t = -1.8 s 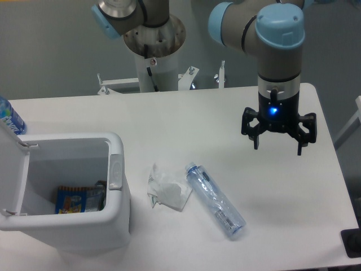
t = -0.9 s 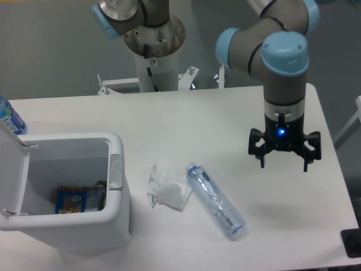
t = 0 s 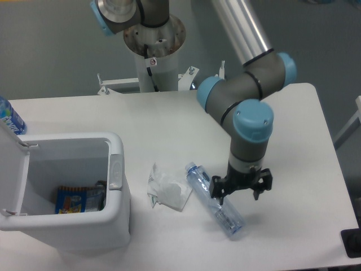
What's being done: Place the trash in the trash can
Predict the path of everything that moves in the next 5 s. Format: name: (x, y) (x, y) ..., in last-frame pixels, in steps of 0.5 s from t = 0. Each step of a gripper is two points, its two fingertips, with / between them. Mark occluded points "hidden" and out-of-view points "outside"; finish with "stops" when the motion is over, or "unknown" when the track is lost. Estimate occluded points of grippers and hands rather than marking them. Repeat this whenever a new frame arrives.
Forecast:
clear plastic bottle: (215, 201) (215, 201) (215, 201) (216, 200) (218, 199) (228, 201) (244, 203) (247, 202) (253, 203) (232, 209) (168, 209)
gripper: (256, 197)/(224, 201) (242, 207)/(214, 219) (249, 211)/(224, 227) (242, 213)/(221, 226) (240, 216)/(224, 225) (248, 217)/(231, 227) (272, 222)/(252, 232) (276, 218)/(253, 228) (282, 217)/(257, 226) (279, 223)/(247, 232) (194, 219)/(154, 223)

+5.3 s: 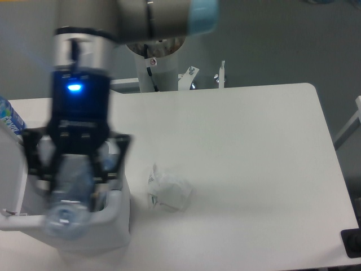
clear plastic bottle: (76, 196) (58, 189) (83, 200) stops
crumpled white wrapper: (169, 190) (169, 190) (169, 190) (169, 190) (169, 190) (169, 190) (169, 190) (169, 190) (169, 191) (173, 195) (176, 200)
gripper: (87, 205)/(47, 203) (50, 197)/outside (108, 183)/(46, 180) (230, 184)/(181, 194) (237, 181)/(198, 186) (226, 174)/(191, 178) (210, 179)/(177, 181) (197, 186)/(165, 186) (193, 188)/(163, 188) (189, 189)/(159, 189) (180, 192)/(169, 192)

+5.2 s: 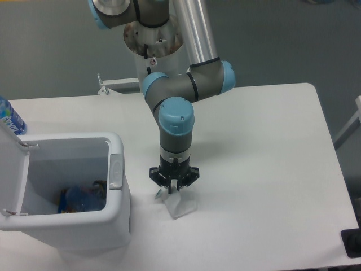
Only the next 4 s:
crumpled white wrapper: (177, 201) (209, 208) (246, 216) (228, 208) (166, 188) (91, 178) (67, 186) (74, 195) (74, 195)
gripper: (175, 191)/(175, 191) (194, 194)/(194, 194) (238, 208)/(238, 208) (253, 205)/(253, 205) (155, 176)/(155, 176) (55, 160)/(55, 160) (68, 158)/(17, 145) (123, 154)/(69, 147) (264, 146)/(216, 157)

